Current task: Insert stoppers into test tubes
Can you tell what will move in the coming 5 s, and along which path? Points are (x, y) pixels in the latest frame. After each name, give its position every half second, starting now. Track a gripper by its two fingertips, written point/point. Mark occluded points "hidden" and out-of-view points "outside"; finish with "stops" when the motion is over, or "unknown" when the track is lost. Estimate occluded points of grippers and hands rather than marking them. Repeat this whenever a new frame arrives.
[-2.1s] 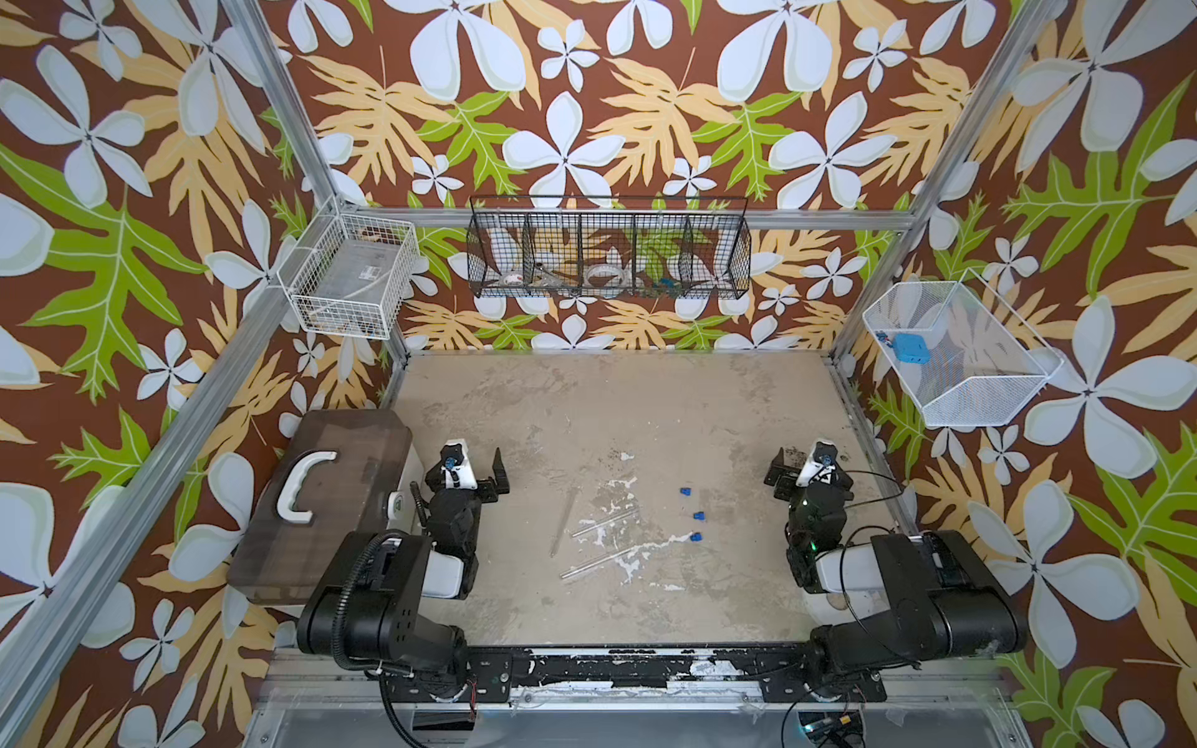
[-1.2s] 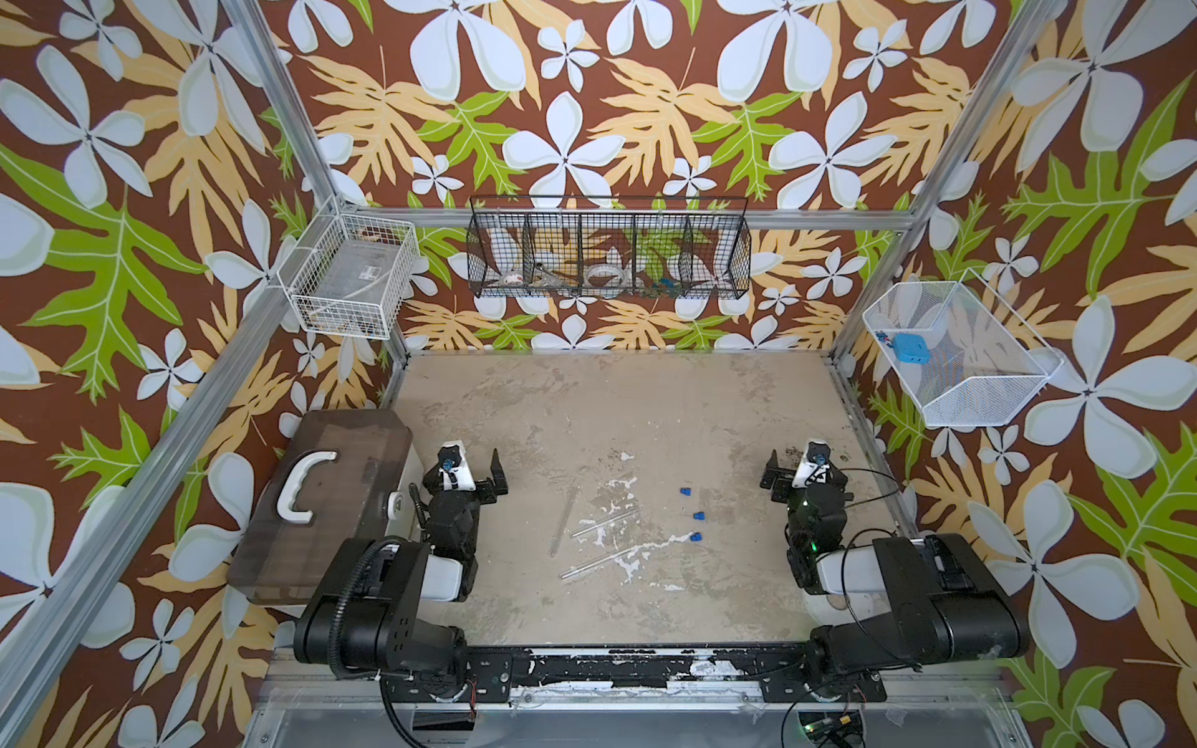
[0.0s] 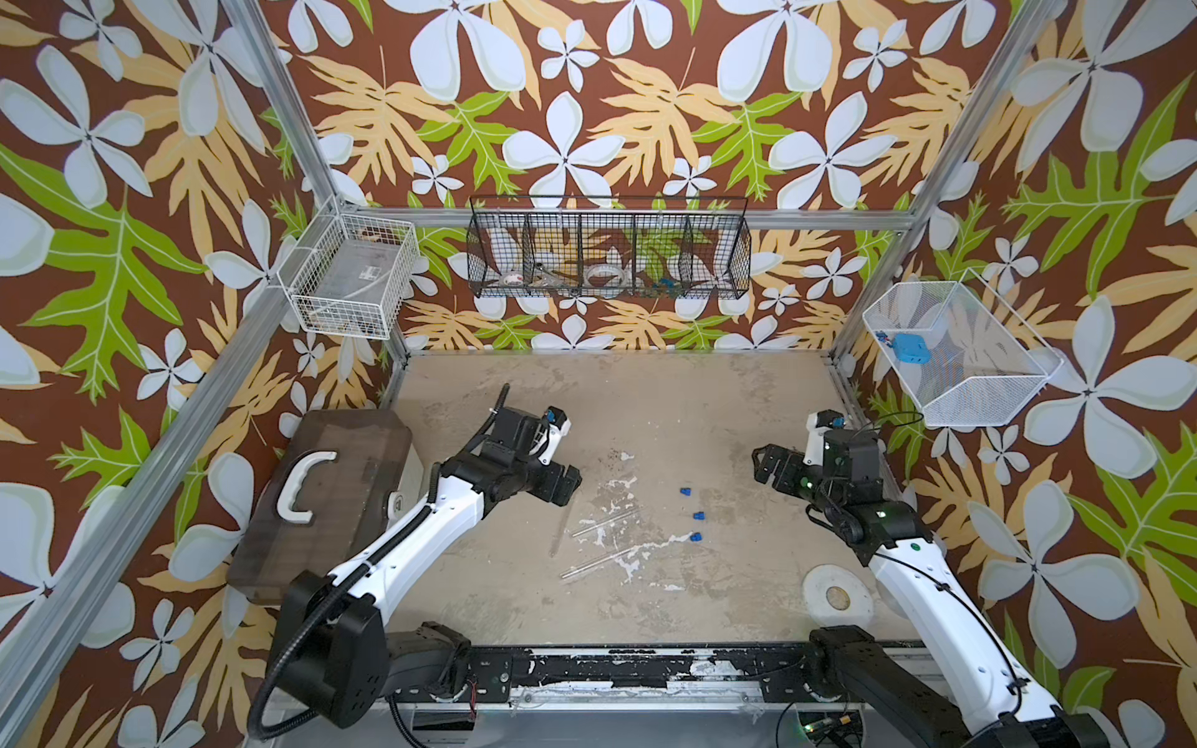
clear test tube: (563, 522) (563, 522) (563, 522) (563, 522) (563, 522) (563, 520) (571, 485) (585, 453) (600, 455) (606, 456) (613, 458)
robot's left gripper: (544, 465)/(582, 483) (557, 497)/(581, 506) (562, 514)/(577, 519) (563, 518)/(575, 521) (564, 516)/(573, 518) (565, 515)/(572, 517) (577, 472)/(584, 476) (582, 446)/(587, 453) (601, 452)/(604, 461) (608, 455)/(610, 464) (610, 457)/(612, 466)
robot's right gripper: (756, 453)/(799, 468) (758, 470)/(804, 482) (759, 472)/(804, 483) (757, 472)/(803, 483) (757, 472)/(802, 483) (752, 474)/(797, 484) (705, 464)/(735, 474) (651, 446)/(669, 457) (628, 447)/(642, 458) (615, 453)/(623, 459) (615, 456)/(619, 460)

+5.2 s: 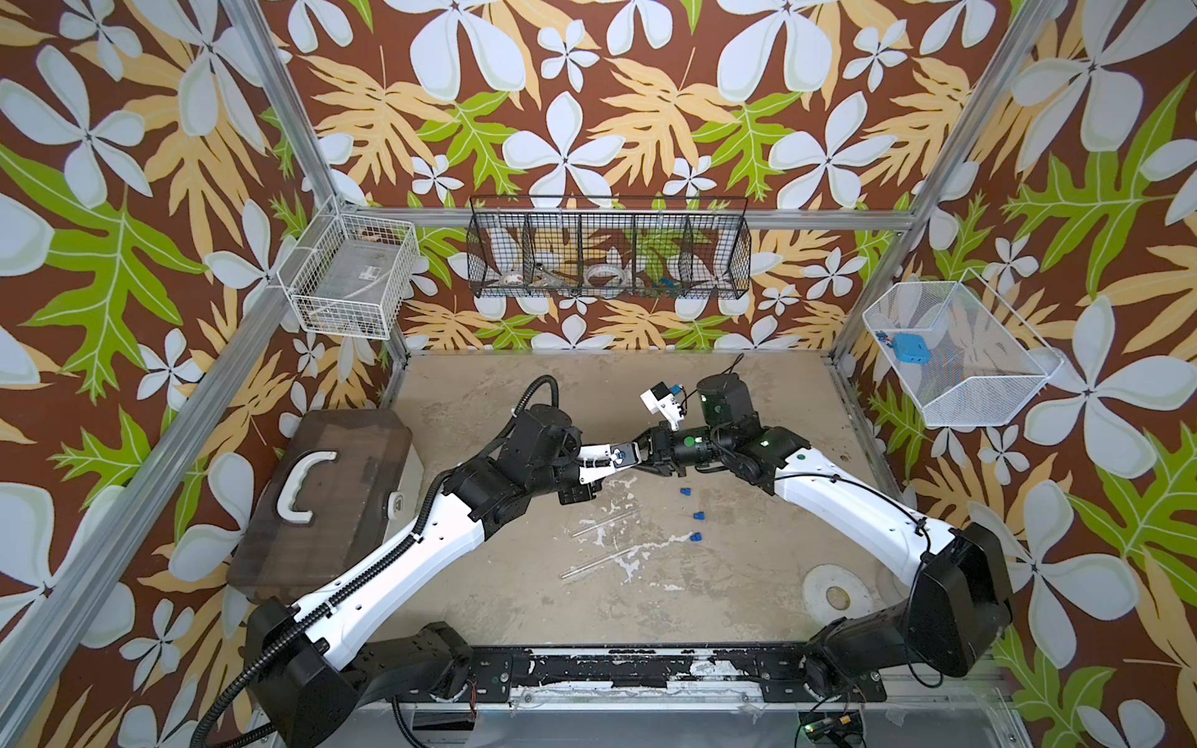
clear test tube: (615, 458) (614, 458) (613, 458) (612, 458) (601, 459) stops
robot's left gripper: (611, 457)/(613, 467) (602, 439)/(613, 481) (563, 420)/(586, 445) (579, 442)/(581, 468) (585, 457)/(585, 473) (588, 463)/(587, 484) (590, 471)/(588, 486) (588, 453)/(590, 475) stops
robot's right gripper: (616, 457)/(618, 460) (621, 457)/(623, 459) (643, 449)/(644, 450) (622, 456)/(623, 456) (601, 462)/(602, 462) (593, 459)/(593, 459) (585, 460)/(586, 460) (608, 465)/(610, 465) (607, 461)/(608, 462) (599, 458)/(600, 458) (600, 455)/(601, 456)

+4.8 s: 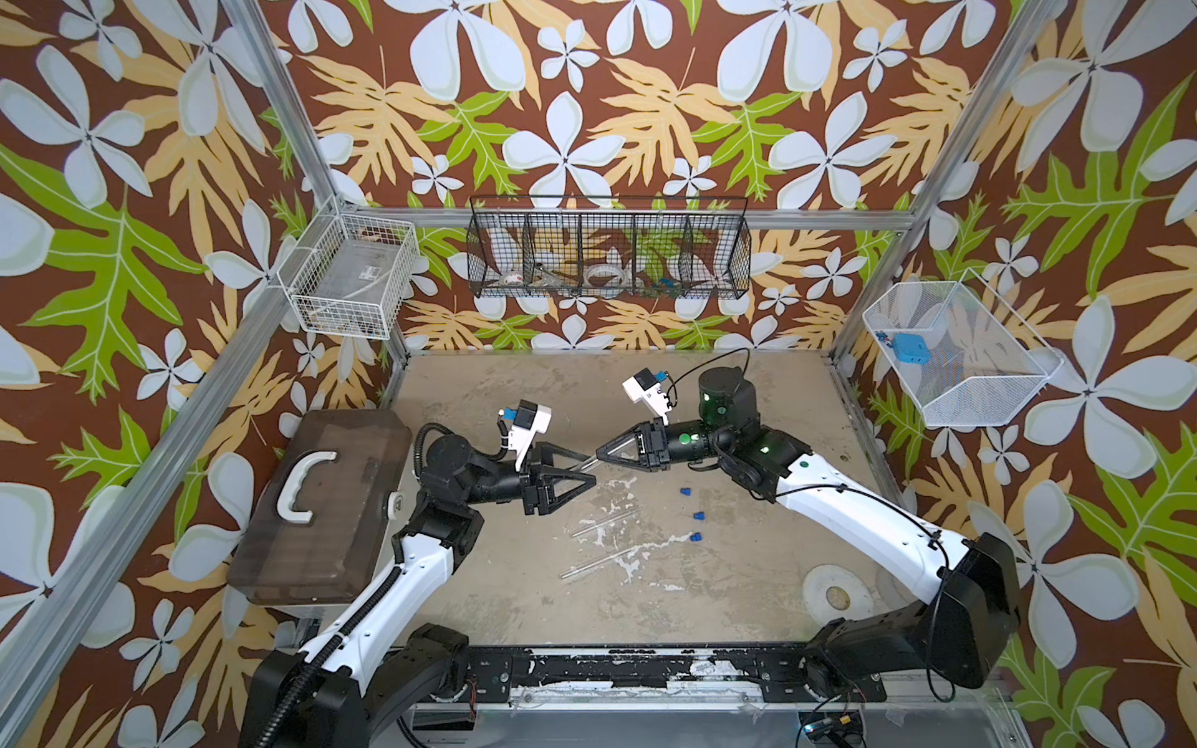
robot's left gripper: (592, 461)/(595, 480) (590, 454)/(594, 477) (591, 456)/(594, 471) (592, 456)/(593, 462) (592, 458)/(593, 462) (581, 476)/(583, 481) (575, 487)/(577, 493) stops
robot's right gripper: (597, 455)/(598, 456) (602, 455)/(603, 456) (601, 445)/(602, 447) (595, 448)/(595, 449) (595, 449)/(596, 450) (673, 443)/(684, 446) (687, 460)/(717, 455) (687, 498)/(704, 479) (680, 498)/(693, 482) stops

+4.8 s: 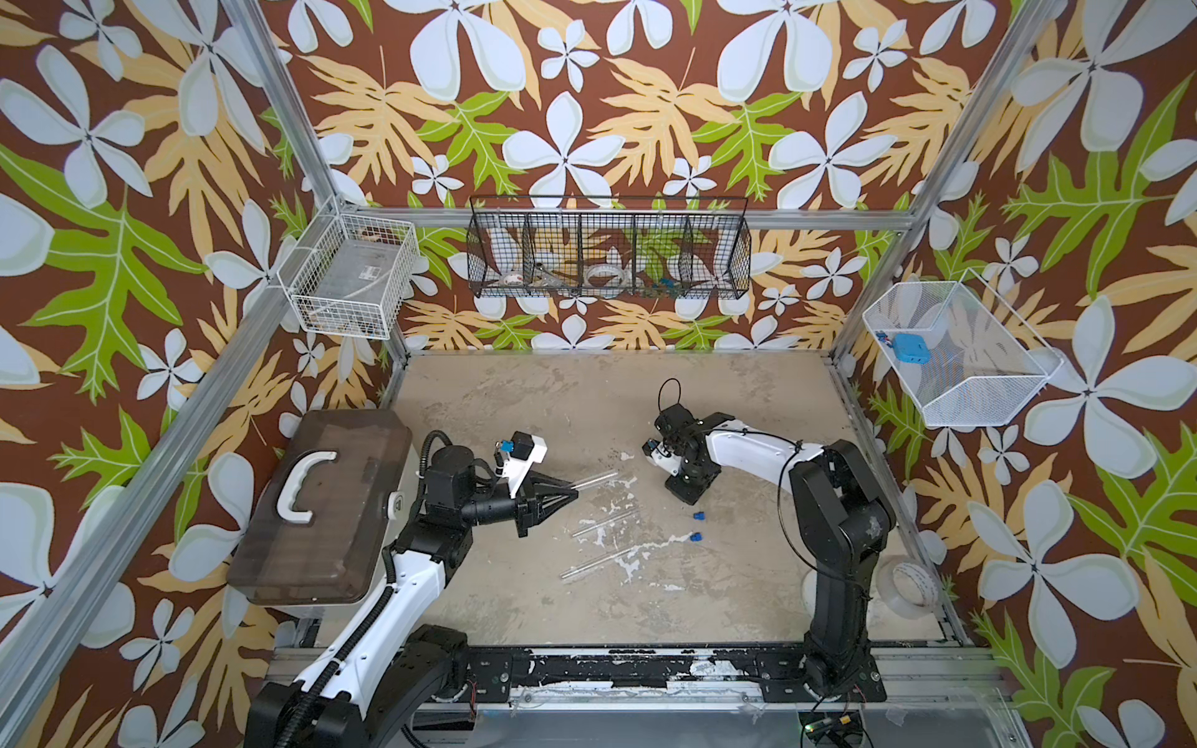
clear test tube: (587, 482) (587, 482) (587, 482) (587, 482) (589, 483) (597, 488) (603, 499) (607, 512) (609, 519) stops
robot's left gripper: (574, 487)/(577, 493) (574, 488)/(577, 493) (574, 488)/(577, 493) (574, 488)/(577, 493) (574, 487)/(577, 493) (581, 489)/(584, 494) (593, 502)/(595, 507) (598, 516)/(600, 522) (599, 518)/(600, 524) stops
robot's right gripper: (684, 499)/(694, 487) (684, 499)/(692, 490) (684, 499)/(691, 491) (685, 498)/(689, 493) (684, 490)/(688, 485) (669, 482)/(672, 476) (656, 499)/(657, 495) (651, 513)/(652, 508) (650, 520)/(651, 516) stops

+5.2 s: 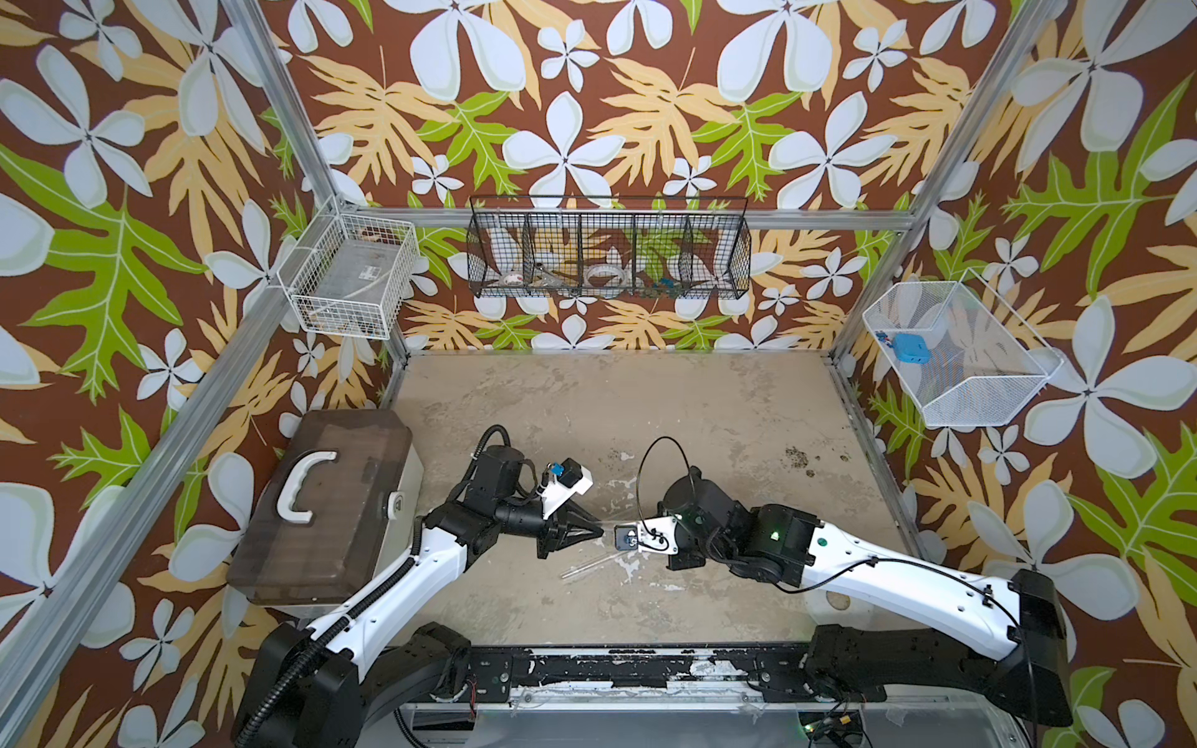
clear test tube: (612, 525) (608, 525) (604, 511) (601, 497) (603, 488) stops
robot's left gripper: (602, 526)/(603, 533) (601, 525)/(603, 531) (599, 519)/(600, 525) (589, 498)/(591, 503) stops
robot's right gripper: (648, 527)/(648, 523) (644, 524)/(644, 518) (630, 524)/(631, 503) (652, 506)/(666, 474) (652, 458)/(660, 457) (648, 458)/(652, 458) (646, 466)/(648, 467) (643, 470)/(645, 471) stops

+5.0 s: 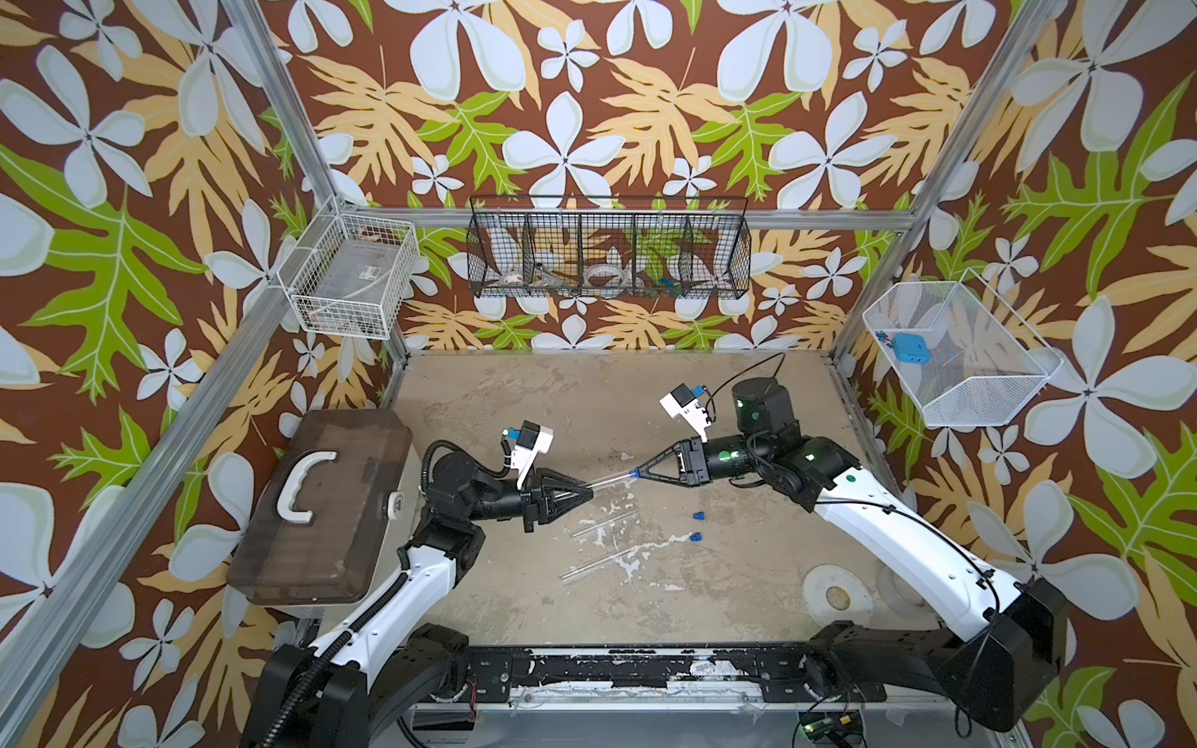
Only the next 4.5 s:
blue stopper: (634, 473) (634, 484) (636, 491) (635, 501) (632, 499) (630, 469) (627, 458) (636, 470) (641, 478) (641, 479)
robot's left gripper: (592, 489)/(593, 494) (593, 497)/(593, 502) (592, 503)/(591, 508) (591, 512)/(590, 518) (593, 507)/(592, 512) (589, 477)/(591, 479) (590, 477)/(591, 481) (593, 487)/(594, 492) stops
robot's right gripper: (638, 473)/(638, 474) (637, 485)/(637, 485) (637, 494)/(636, 494) (635, 506)/(635, 506) (632, 500)/(632, 500) (619, 454)/(619, 454) (621, 456)/(621, 455) (638, 468)/(639, 468) (663, 464)/(662, 463) (650, 474)/(650, 474)

